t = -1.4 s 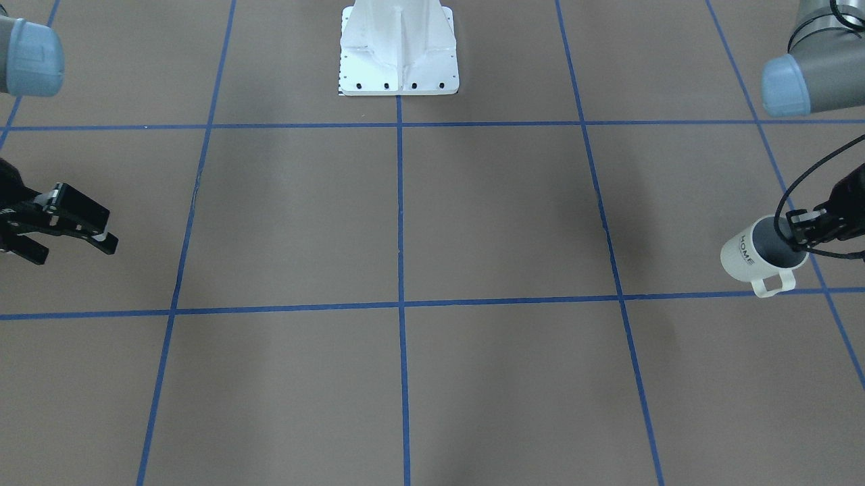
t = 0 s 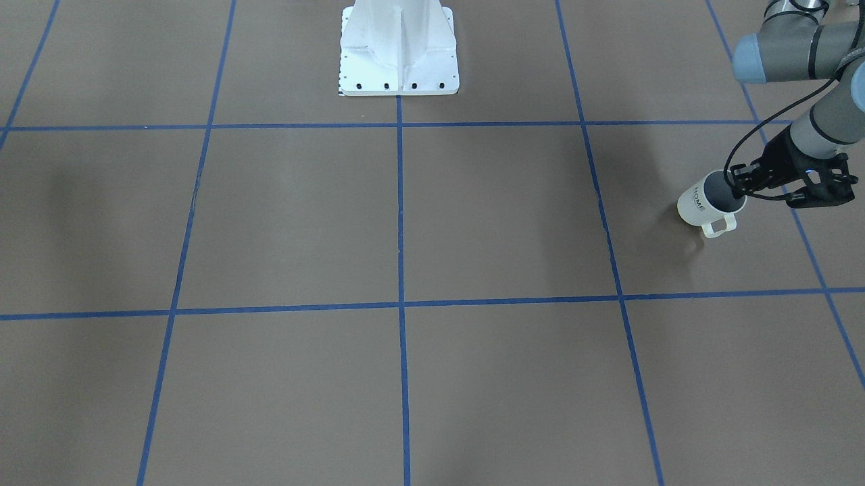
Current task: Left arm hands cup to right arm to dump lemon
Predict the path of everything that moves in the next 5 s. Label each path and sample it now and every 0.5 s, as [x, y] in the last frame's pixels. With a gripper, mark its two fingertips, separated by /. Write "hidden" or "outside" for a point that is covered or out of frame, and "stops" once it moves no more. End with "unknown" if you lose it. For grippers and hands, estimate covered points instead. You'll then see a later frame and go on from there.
robot's left gripper: [737, 196]/[735, 196] [752, 198]/[726, 198] [815, 203]/[764, 202] outside outside outside outside outside outside stops

